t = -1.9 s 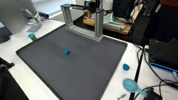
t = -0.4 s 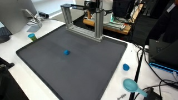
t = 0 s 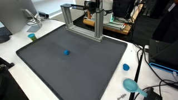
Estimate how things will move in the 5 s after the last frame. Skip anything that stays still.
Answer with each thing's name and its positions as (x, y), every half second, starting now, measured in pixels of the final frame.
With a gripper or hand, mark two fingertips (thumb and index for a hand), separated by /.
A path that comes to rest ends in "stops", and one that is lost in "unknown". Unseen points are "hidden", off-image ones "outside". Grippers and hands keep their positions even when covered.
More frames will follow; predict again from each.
human hand: outside outside outside outside outside outside outside (2, 34)/(7, 35) (4, 34)/(9, 36) (5, 34)/(9, 36) (6, 35)/(9, 37)
gripper: outside outside outside outside outside outside/(94, 0) (84, 1)/(93, 2) (85, 2)/(94, 3) (85, 3)/(93, 5) stops

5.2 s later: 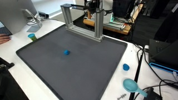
gripper: (86, 5)/(92, 6) (86, 5)/(92, 7) (85, 5)/(91, 7) (85, 5)/(93, 7) (85, 5)/(93, 6) (85, 4)/(93, 6) (85, 5)/(91, 6) (85, 5)/(91, 6) (85, 4)/(92, 5) (85, 5)/(91, 5) (83, 4)/(88, 6)

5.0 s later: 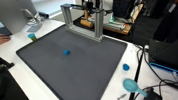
wooden roller with black grip block: (87, 15) (90, 13) (90, 13) (90, 13) (89, 13) (89, 13) (89, 13) (88, 13) (81, 13) (75, 19) (69, 25)
gripper: (83, 4)/(88, 6) (85, 3)/(91, 4) (84, 2)/(94, 2) (86, 3)/(92, 3) (87, 2)/(93, 3) (86, 3)/(91, 3) (87, 4)/(91, 5) (87, 4)/(91, 5) (79, 2)/(83, 3) (63, 2)/(68, 3) (60, 11)/(65, 12)

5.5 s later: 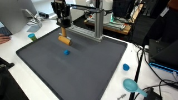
wooden roller with black grip block: (64, 31) (64, 36) (63, 40) (63, 42) (64, 42) (64, 42) (66, 42) (67, 43) (67, 43) (66, 42) (64, 41)
gripper: (60, 21)/(65, 23) (60, 28)/(64, 30) (59, 30)/(64, 32) (59, 33)/(63, 35) (60, 33)/(65, 35) (59, 34)/(63, 36) (62, 35)/(66, 36) (62, 35)/(66, 37) (63, 36)/(67, 37) (59, 31)/(64, 33) (59, 33)/(64, 35)

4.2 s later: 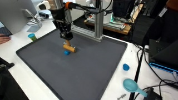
wooden roller with black grip block: (68, 42) (65, 42) (64, 42) (64, 44) (64, 44) (63, 46) (63, 46) (63, 45) (63, 45) stops
gripper: (63, 35)/(68, 36) (58, 31)/(63, 32) (59, 35)/(64, 36) (60, 35)/(65, 37) (59, 36)/(64, 38) (59, 38)/(63, 39) (59, 37)/(63, 39) stops

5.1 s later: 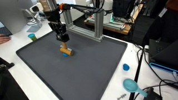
wooden roller with black grip block: (64, 44) (65, 44) (65, 44) (65, 45) (64, 46) (63, 46) (61, 47) (61, 42) (61, 37) (61, 33) (58, 31)
gripper: (60, 37)/(64, 38) (60, 37)/(64, 38) (60, 36)/(64, 38) (60, 37)/(64, 39) (59, 38)/(63, 40) (58, 38)/(62, 40) (56, 39)/(60, 41) (51, 43)/(54, 46) (50, 30)/(55, 32) (59, 24)/(66, 24) (59, 27)/(66, 25)

